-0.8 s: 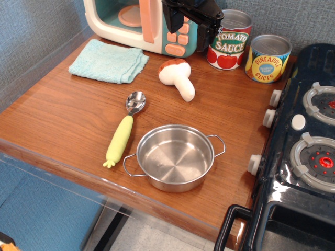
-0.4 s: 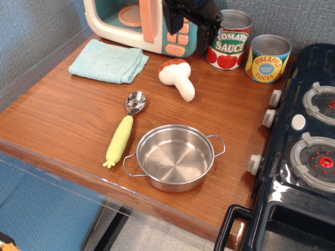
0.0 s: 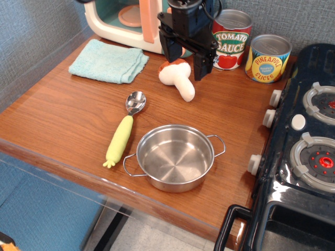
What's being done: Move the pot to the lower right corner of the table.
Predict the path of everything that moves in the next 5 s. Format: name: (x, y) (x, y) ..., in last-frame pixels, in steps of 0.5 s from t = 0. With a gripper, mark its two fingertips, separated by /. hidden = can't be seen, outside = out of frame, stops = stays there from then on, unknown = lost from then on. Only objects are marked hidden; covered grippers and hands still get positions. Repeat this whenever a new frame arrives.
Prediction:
steel pot with two handles: (175, 158) (175, 158) (175, 158) (178, 161) (187, 159) (167, 139) (126, 112) (89, 92) (73, 94) (62, 96) (58, 100)
black robot gripper: (172, 61)/(199, 79) (152, 95)/(177, 117) (141, 124)/(165, 150) (146, 140)/(162, 157) (153, 140)/(161, 148) (133, 122)/(140, 129) (91, 103)/(98, 110) (53, 87)/(60, 94) (38, 90)/(46, 97) (27, 93)/(35, 100) (18, 92)/(42, 98)

